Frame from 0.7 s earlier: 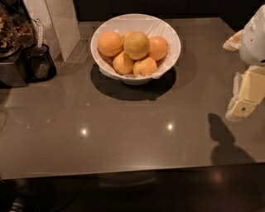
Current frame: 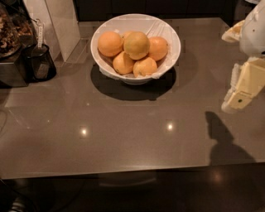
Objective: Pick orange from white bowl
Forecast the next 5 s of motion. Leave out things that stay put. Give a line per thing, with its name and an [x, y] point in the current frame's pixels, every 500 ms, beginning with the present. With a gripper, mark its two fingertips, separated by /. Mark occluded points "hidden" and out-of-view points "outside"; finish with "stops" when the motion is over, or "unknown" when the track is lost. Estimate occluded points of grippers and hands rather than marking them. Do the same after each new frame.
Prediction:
robot gripper: [226, 109]/[223, 38] [217, 88]/[217, 19] [208, 67]/[211, 0] [192, 65]/[192, 0] [172, 63]/[169, 0] [158, 58]/[153, 0] [145, 45]/[139, 0] [143, 46]/[137, 0] [140, 46]/[135, 0] [146, 56]/[143, 4] [144, 59]/[141, 11]

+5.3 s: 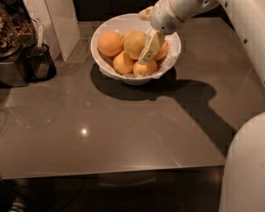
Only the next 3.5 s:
greenish orange: [137, 45] [137, 45] [137, 45] [137, 45] [137, 45] [138, 45] [141, 46] [143, 46]
robot gripper: [142, 62]/[140, 16] [138, 59]/[136, 24] [133, 57]/[133, 31] [133, 57]/[132, 32] [133, 57]/[132, 32] [134, 57]/[133, 32] [138, 59]/[134, 31] [140, 60]/[135, 30]

